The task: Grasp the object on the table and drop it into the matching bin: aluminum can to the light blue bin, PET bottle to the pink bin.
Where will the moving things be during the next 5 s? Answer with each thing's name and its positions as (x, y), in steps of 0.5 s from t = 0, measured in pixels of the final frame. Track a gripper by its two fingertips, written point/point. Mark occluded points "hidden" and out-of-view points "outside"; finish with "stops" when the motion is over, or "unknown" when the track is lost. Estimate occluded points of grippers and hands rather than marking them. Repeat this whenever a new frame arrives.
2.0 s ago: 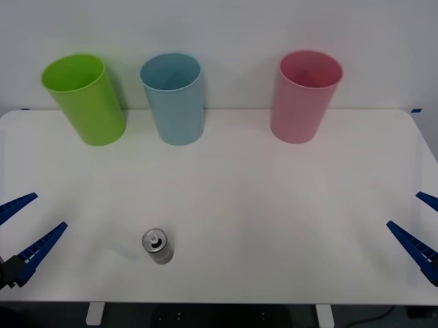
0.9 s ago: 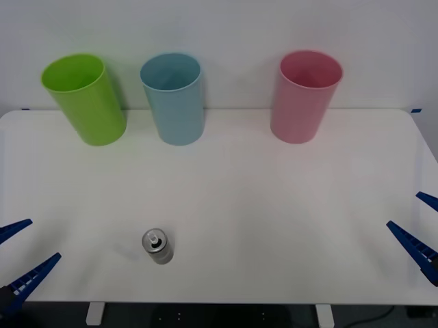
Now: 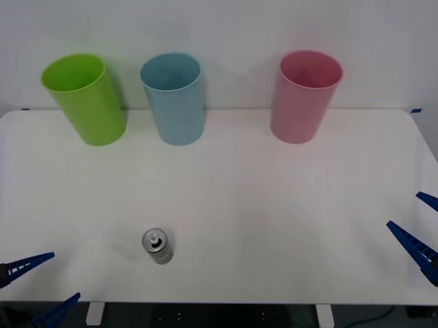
small aluminum can: (158, 247) (158, 247) (158, 247) (158, 247) (158, 247) (158, 247) (158, 247) (158, 246) (158, 242) (150, 231) (129, 210)
robot's left gripper: (78, 291)/(53, 254) (103, 281)/(80, 246) (131, 275)/(108, 240) (149, 274)/(126, 239) (162, 268)/(138, 235) (172, 262)/(149, 230) (179, 258)/(156, 225) (177, 252)/(162, 229) (172, 239)/(171, 237) (164, 227)/(162, 225) (139, 206)/(137, 204)

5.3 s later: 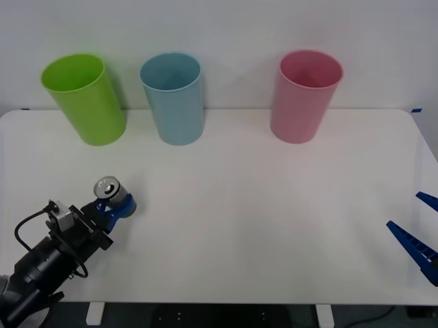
small aluminum can: (115, 197) (106, 153) (98, 110) (99, 73) (115, 47) (140, 39) (158, 34) (167, 32) (172, 55) hidden hidden
robot's left gripper: (127, 189)/(125, 187) (122, 146)/(119, 145) (109, 101)/(106, 100) (109, 63)/(106, 62) (126, 37)/(123, 37) (151, 32)/(148, 31) (167, 28)/(165, 27) (173, 26)/(170, 26) (182, 27)/(161, 24) (191, 26)/(153, 22) (184, 23)/(147, 21)

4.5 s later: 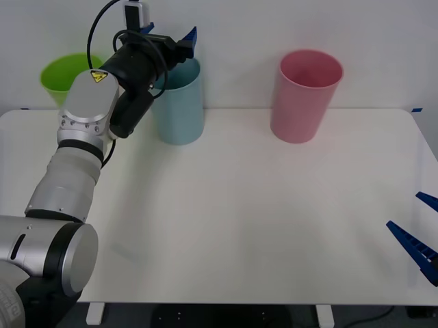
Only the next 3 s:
robot's left gripper: (191, 26)/(152, 22) (183, 24)/(146, 22) (154, 43)/(117, 39) (115, 75)/(80, 65) (75, 109)/(37, 95) (46, 152)/(8, 131) (39, 187)/(2, 162)

